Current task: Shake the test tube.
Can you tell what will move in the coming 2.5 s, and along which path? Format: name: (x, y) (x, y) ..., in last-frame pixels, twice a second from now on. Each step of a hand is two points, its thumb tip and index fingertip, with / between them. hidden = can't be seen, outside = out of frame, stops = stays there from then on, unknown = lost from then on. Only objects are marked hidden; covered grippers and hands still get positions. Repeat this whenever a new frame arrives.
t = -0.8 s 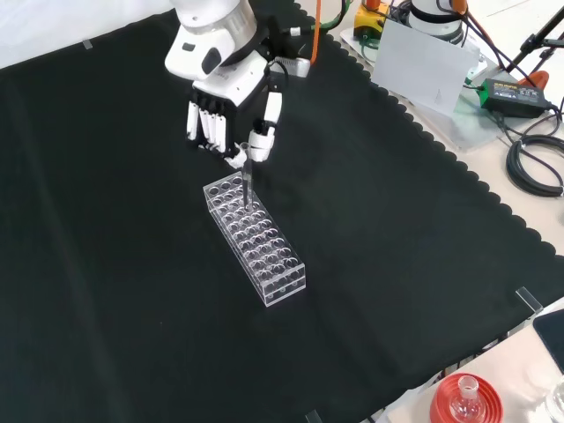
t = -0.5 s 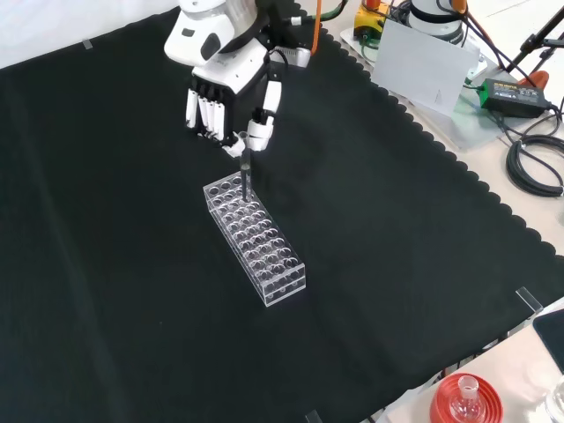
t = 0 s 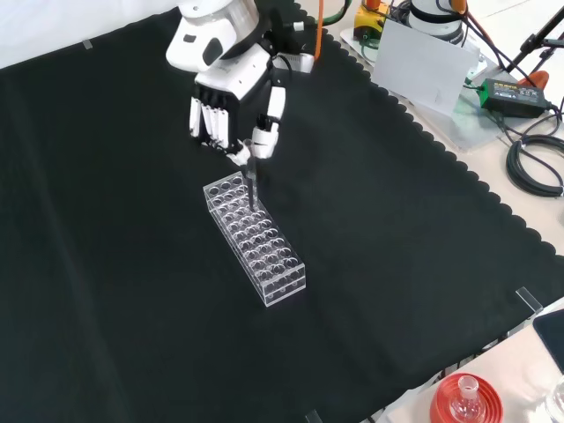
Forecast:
clear glass test tube: (251, 175) (280, 208) (254, 176) (250, 171) (264, 187) (258, 180)
white robot hand: (256, 152)/(245, 160) (285, 182)/(276, 190) (260, 153)/(249, 160) (257, 148)/(245, 155) (270, 163)/(259, 171) (264, 157)/(253, 164)

